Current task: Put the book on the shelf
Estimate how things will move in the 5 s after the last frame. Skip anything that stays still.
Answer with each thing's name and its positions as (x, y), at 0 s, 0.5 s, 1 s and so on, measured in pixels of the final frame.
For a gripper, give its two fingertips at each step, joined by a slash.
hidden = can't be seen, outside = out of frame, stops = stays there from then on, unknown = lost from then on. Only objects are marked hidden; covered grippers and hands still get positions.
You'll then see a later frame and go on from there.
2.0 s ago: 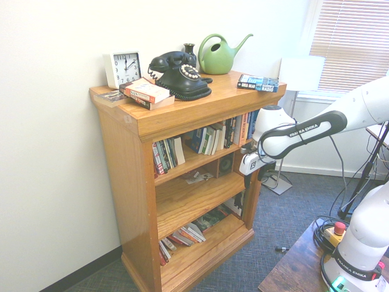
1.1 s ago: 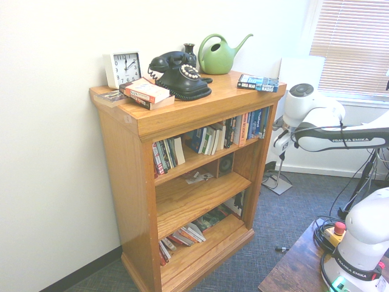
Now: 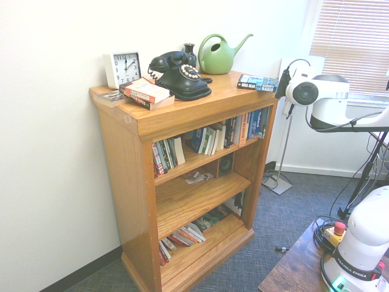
blue paperback book: (258, 83) (258, 83) (258, 83) (258, 83) (260, 85) (264, 89) (268, 92) (274, 124) (258, 144) (235, 150) (222, 152)
robot gripper: (284, 103)/(286, 84) (276, 96)/(278, 77) (273, 94)/(274, 76) (272, 91)/(273, 79) (274, 91)/(275, 84) (277, 95)/(279, 89) (281, 100)/(283, 93) (286, 134)/(289, 128) (269, 154)/(273, 149) (245, 160)/(249, 155) (232, 162)/(236, 157)

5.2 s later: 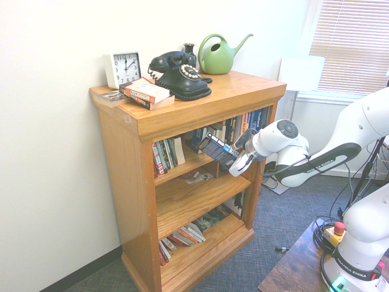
blue paperback book: (219, 151) (212, 150) (204, 149) (199, 148) (198, 149) stops
robot gripper: (228, 161)/(232, 156) (220, 160)/(224, 155) (211, 158)/(215, 154) (205, 158)/(210, 154) (203, 159)/(208, 155) (201, 161)/(206, 157) (200, 163)/(205, 160) stops

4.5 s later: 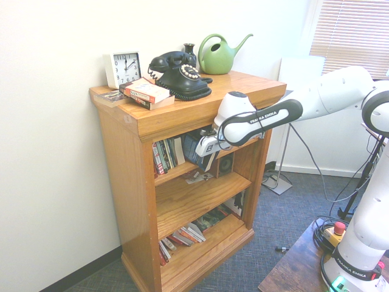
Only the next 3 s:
robot gripper: (202, 165)/(207, 162) (199, 164)/(205, 161) (196, 164)/(202, 161) (196, 162)/(202, 159) (196, 163)/(202, 159) (194, 164)/(205, 157) (195, 167)/(208, 159)

